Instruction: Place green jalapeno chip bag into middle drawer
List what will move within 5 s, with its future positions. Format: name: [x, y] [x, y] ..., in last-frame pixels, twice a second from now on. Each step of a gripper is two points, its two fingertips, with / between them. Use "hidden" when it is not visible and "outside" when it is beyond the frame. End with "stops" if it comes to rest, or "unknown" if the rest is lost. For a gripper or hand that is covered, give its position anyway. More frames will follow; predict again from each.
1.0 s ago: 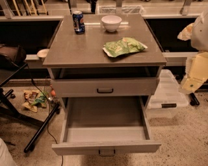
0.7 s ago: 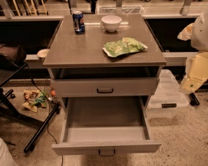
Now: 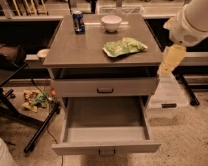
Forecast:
green jalapeno chip bag: [124, 47] [124, 47] [124, 47] [124, 47] [124, 47] [124, 47] [124, 47] [124, 46] [127, 44] [133, 43] [140, 46]
robot gripper: [162, 73]/[164, 59] [151, 65]/[155, 52] [150, 62]/[154, 49] [133, 59]/[138, 48] [119, 58]/[124, 47] [114, 59]/[119, 48] [115, 61]/[119, 49] [118, 57]/[120, 49] [124, 48]/[125, 44] [134, 44]/[135, 40] [142, 47]/[142, 43]

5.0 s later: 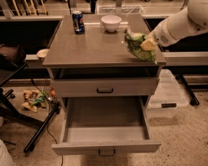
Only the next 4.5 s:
green jalapeno chip bag: [140, 46] [139, 54] [139, 63] [142, 82] [140, 97] [136, 104] [131, 110] [126, 116] [119, 124] [119, 125]
robot gripper: [142, 47]/[142, 43] [141, 55]/[142, 51] [141, 63]/[141, 59] [144, 81]/[144, 78] [143, 97]/[143, 93] [138, 104]/[138, 100] [133, 110]/[133, 107] [129, 115]/[129, 112] [124, 121]/[126, 117] [121, 124]/[125, 118]

